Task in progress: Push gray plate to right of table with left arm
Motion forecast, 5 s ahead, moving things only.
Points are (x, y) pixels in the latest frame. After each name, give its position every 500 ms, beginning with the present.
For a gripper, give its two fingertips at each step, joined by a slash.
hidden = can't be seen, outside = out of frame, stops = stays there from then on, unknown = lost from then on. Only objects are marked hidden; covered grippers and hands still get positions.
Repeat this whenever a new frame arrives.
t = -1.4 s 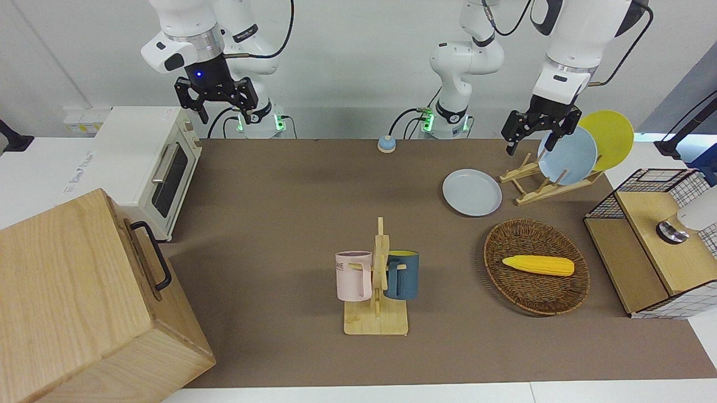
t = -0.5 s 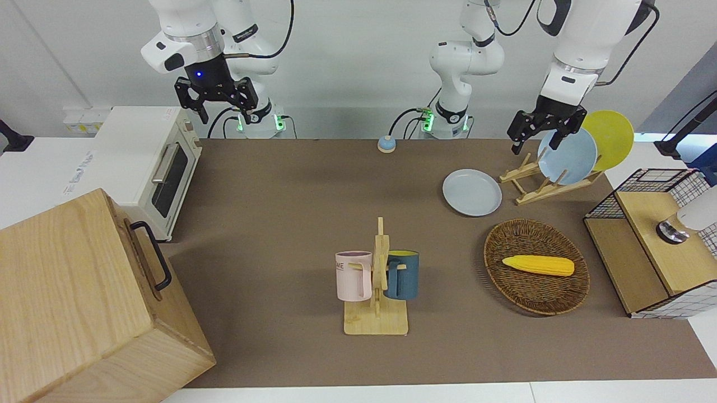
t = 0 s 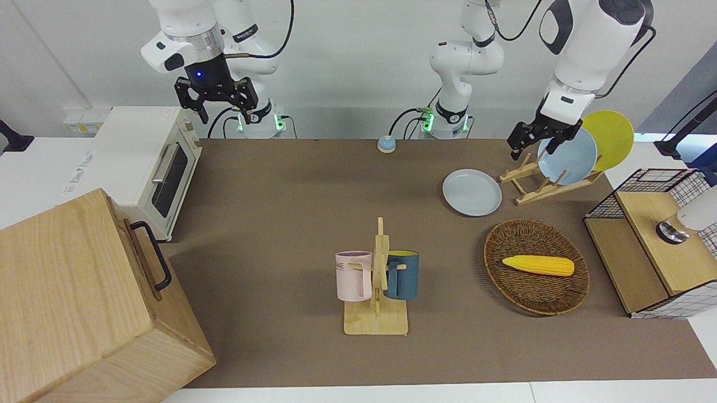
gray plate: (472, 193) (472, 193) (472, 193) (472, 193) (472, 193) (471, 193) (470, 193) (468, 193) (462, 193) (449, 193) (421, 193)
robot's left gripper: (515, 157)/(547, 151) (509, 165)/(538, 158) (508, 174)/(534, 167) (499, 181)/(523, 177) (490, 182)/(513, 180) (485, 182)/(505, 180) (483, 183)/(495, 182) (489, 184)/(491, 183) (488, 184)/(489, 184) (470, 184)/(471, 184) (443, 184)/(444, 183)

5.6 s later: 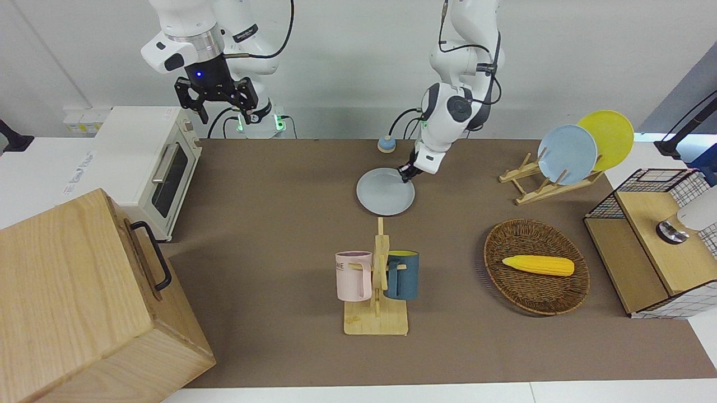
gray plate: (385, 191) (366, 187) (354, 188) (345, 191) (336, 194) (328, 196) (322, 198) stops
robot's left gripper: (404, 180)/(405, 180) (385, 175)/(386, 175) (374, 178)/(375, 178) (362, 180)/(363, 179) (353, 183)/(354, 183) (346, 185)/(347, 184) (337, 185)/(340, 184) (331, 186)/(349, 179) (340, 189)/(360, 182) (372, 191)/(393, 184) (421, 188)/(445, 182)

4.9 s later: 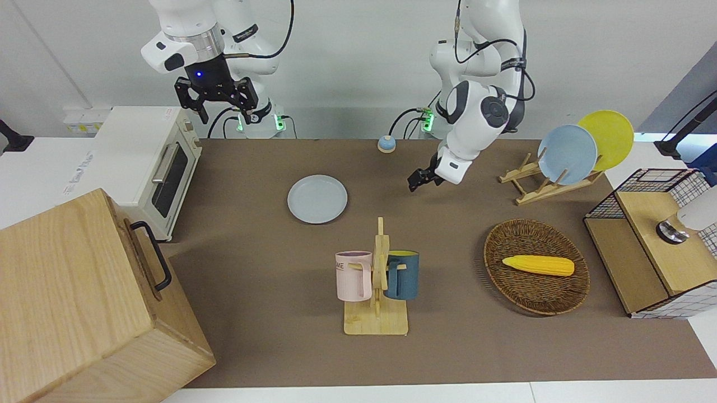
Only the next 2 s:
robot's left gripper: (411, 189)/(434, 183) (445, 181)/(472, 175) (477, 175)/(507, 169) (498, 166)/(530, 161) (506, 160)/(539, 155)

